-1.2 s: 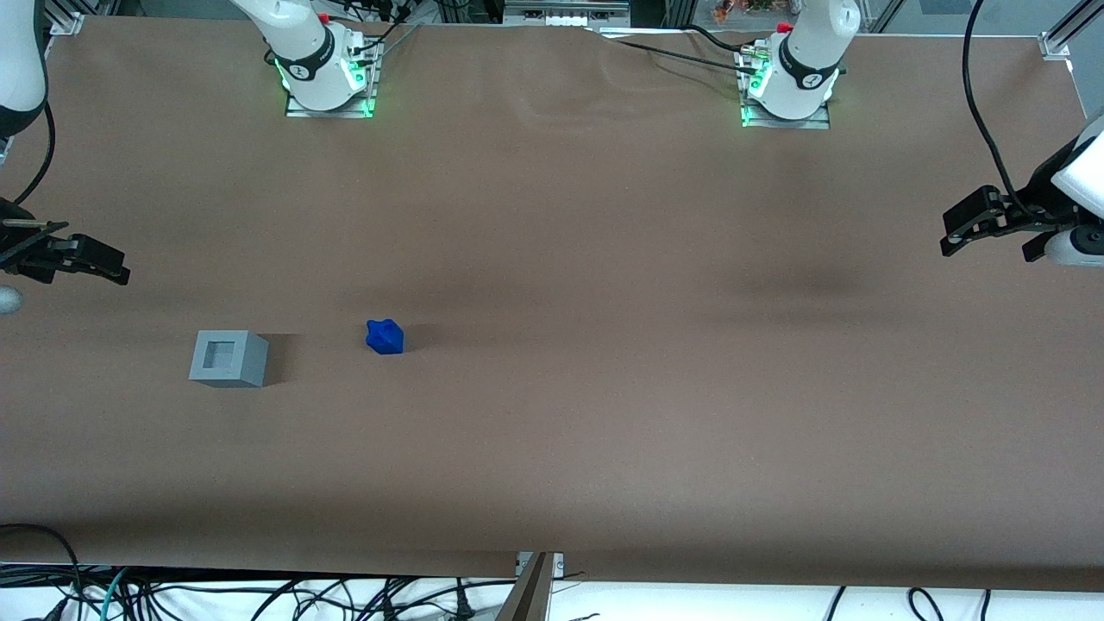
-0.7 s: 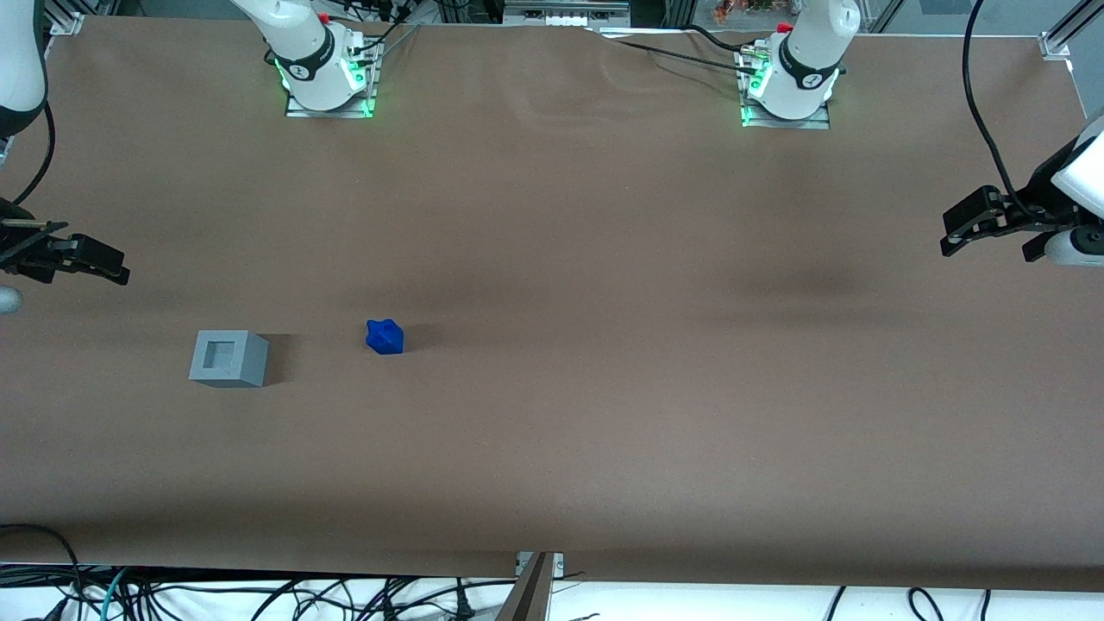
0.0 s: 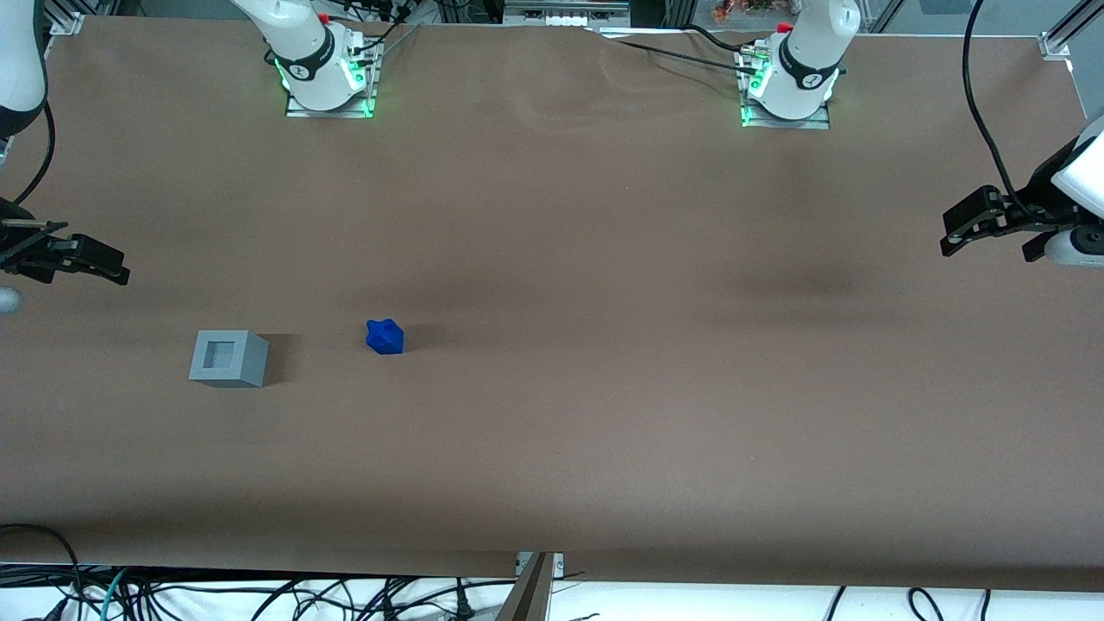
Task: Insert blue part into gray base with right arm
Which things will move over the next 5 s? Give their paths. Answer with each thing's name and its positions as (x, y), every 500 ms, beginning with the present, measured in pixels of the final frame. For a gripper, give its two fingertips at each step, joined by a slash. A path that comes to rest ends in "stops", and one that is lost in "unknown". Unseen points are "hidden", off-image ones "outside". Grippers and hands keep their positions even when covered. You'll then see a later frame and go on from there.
blue part: (385, 336) (385, 336) (385, 336) (385, 336) (385, 336) (385, 336) (385, 336) (385, 336) (385, 336) (355, 346) (287, 348)
gripper: (57, 278)/(124, 279) (56, 278)/(124, 279) (67, 280)/(135, 280) (164, 302)/(227, 295) (275, 326)/(330, 325) (329, 336)/(380, 336) (347, 336)/(396, 336) (351, 330)/(398, 329) (362, 330)/(394, 329) (343, 337)/(369, 337) (216, 337)/(246, 339)

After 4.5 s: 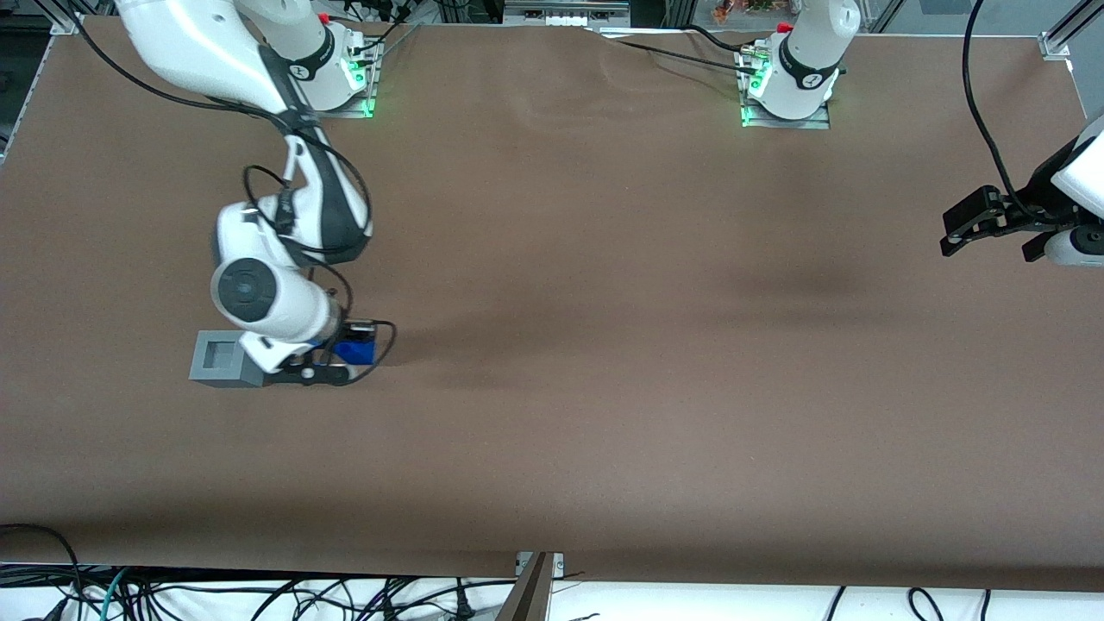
blue part: (354, 347) (285, 348) (216, 350) (197, 350) (204, 349) stops
gripper: (340, 337)/(366, 337) (213, 337)/(243, 338) (170, 338)/(200, 339) (183, 338)/(212, 338) (183, 338)/(211, 338) (188, 338)/(216, 338) (188, 339)/(216, 338) (187, 340)/(215, 339) (191, 346)/(231, 345) (160, 356)/(215, 354) (98, 335)/(163, 331)

